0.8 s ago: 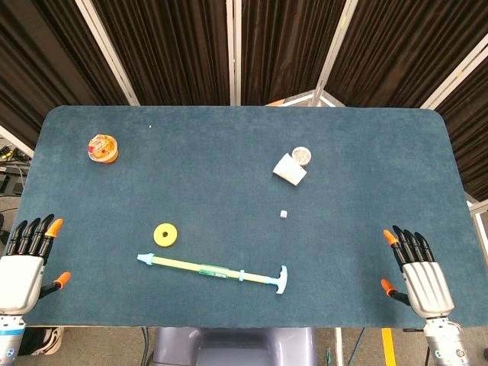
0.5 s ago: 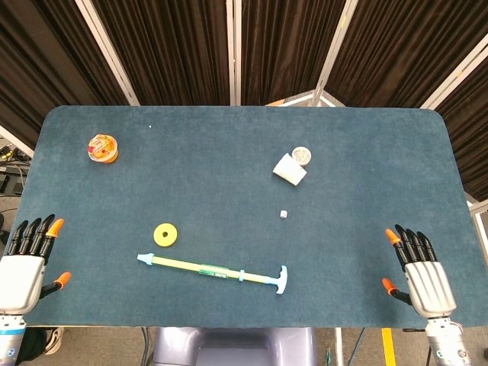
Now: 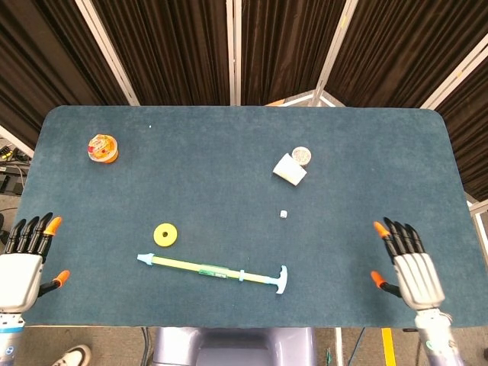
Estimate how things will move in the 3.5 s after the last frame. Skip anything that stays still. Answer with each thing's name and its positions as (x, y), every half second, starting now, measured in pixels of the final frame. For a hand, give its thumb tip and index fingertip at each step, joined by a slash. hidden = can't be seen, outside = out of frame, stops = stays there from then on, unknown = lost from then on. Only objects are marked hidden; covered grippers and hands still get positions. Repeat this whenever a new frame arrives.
small white die: (284, 214) (284, 214) (284, 214) (284, 214) (284, 214) (282, 214) (289, 216) (310, 227)
left robot hand: (67, 272)/(59, 218) (62, 266)/(52, 211) (59, 262)/(47, 207) (59, 261)/(47, 207) (59, 261)/(48, 206) (60, 261)/(48, 206) (61, 262)/(50, 207) (64, 265)/(54, 211)
right robot hand: (374, 274)/(376, 223) (321, 246)/(320, 211) (286, 228)/(283, 204) (282, 225)/(281, 206) (283, 223)/(283, 208) (282, 219)/(281, 209) (290, 221)/(289, 211) (315, 234)/(314, 210)

